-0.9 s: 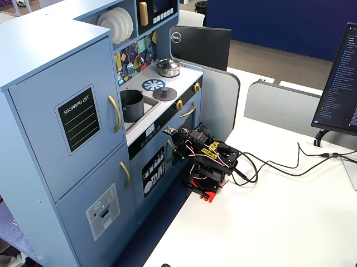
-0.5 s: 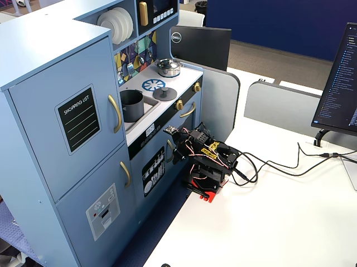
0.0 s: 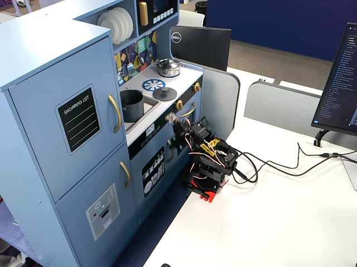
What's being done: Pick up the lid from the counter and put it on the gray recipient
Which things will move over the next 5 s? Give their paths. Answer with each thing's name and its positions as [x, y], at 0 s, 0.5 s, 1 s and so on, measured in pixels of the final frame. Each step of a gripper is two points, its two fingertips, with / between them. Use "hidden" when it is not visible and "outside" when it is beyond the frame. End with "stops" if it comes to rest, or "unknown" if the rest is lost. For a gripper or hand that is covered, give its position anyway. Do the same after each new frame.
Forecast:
gray lid with knob: [165, 93] [165, 93] [165, 93] [165, 93] [165, 93] [166, 93] [166, 89] [155, 81] [139, 82] [133, 92] [132, 95]
black robot gripper: [169, 149]/[171, 147] [166, 104]/[168, 103] [164, 100]/[172, 97] [163, 95]/[173, 92] [161, 92]/[169, 89] [161, 90]/[168, 88] [162, 86]/[167, 84] [152, 78]/[157, 76] [135, 80]/[140, 78] [128, 90]/[132, 87] [125, 94]/[130, 90]

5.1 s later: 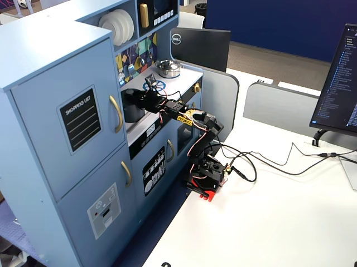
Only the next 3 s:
black robot gripper: [125, 95]/[129, 91] [123, 95]/[131, 90] [140, 111]/[149, 104] [161, 152]/[163, 146] [167, 162]/[168, 157] [170, 163]/[171, 160] [172, 164]/[173, 162]

